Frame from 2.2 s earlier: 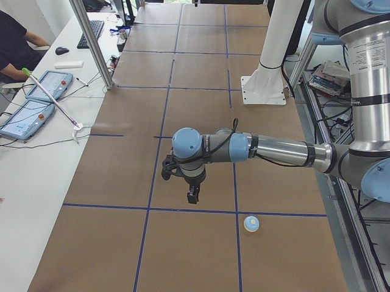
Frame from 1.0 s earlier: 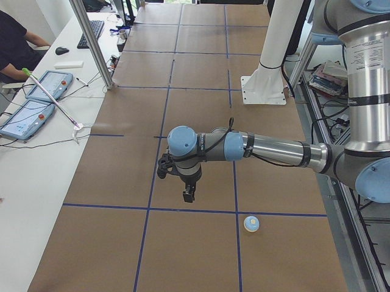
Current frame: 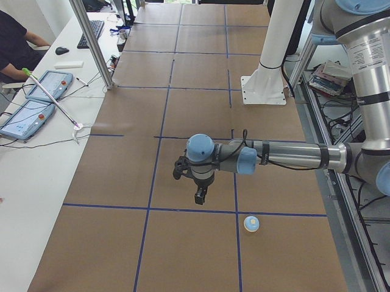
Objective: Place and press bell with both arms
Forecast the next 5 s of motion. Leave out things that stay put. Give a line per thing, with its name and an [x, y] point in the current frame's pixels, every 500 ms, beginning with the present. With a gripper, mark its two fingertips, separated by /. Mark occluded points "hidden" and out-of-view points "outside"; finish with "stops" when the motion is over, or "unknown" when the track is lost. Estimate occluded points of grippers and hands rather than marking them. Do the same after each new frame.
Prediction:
small blue bell: [251, 224] [251, 224] [251, 224] [251, 224] [251, 224] [251, 224] [249, 218] [237, 186] hidden hidden [181, 84]
robot's left gripper: [200, 200]/[207, 180] [223, 215]/[225, 195] [235, 224]/[234, 205] [243, 227]/[242, 208] [247, 232]/[246, 213] [250, 233]/[250, 214] [251, 231]/[251, 216] [239, 197]/[239, 184] [222, 146]/[222, 135] [206, 108]/[205, 99] [185, 91]/[185, 83]

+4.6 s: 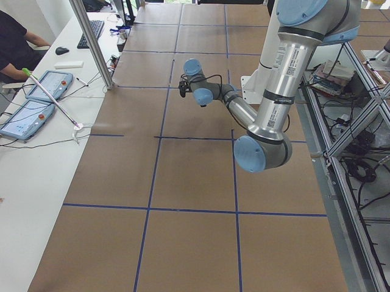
robot's left gripper: [203, 104]/[202, 94] [183, 90]/[182, 83] [178, 90]/[177, 83] [179, 90]/[178, 83] [180, 91]/[179, 84] [177, 89]/[176, 80] [169, 84]/[168, 73] [174, 99]/[172, 86] [178, 115]/[177, 101] [179, 123]/[179, 109] [182, 124]/[183, 110]
robot's right gripper: [199, 6]/[197, 2] [199, 7]/[197, 3] [199, 9]/[197, 5] [199, 9]/[197, 5] [199, 9]/[197, 5] [197, 10]/[195, 6] [189, 21]/[188, 18] [185, 40]/[185, 36] [181, 63]/[184, 59] [181, 75]/[181, 74] [180, 81]/[180, 81]

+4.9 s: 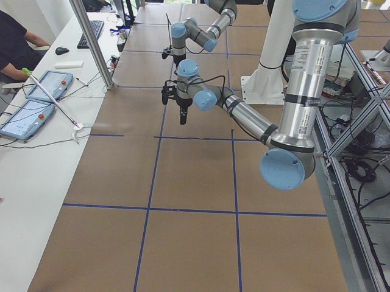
robot's left gripper: [182, 124]/[182, 110] [183, 123]/[183, 109] [183, 124]/[184, 110] [183, 124]/[184, 110] [184, 125]/[184, 111] [180, 137]/[183, 123] [171, 162]/[179, 147] [168, 193]/[178, 175] [177, 203]/[185, 182] [180, 205]/[186, 184] [181, 206]/[187, 185]
robot's right gripper: [180, 80]/[180, 80] [180, 83]/[180, 83] [180, 85]/[180, 85] [177, 79]/[177, 79] [178, 61]/[178, 61] [180, 32]/[180, 32] [187, 11]/[187, 8] [195, 2]/outside [200, 2]/outside stops

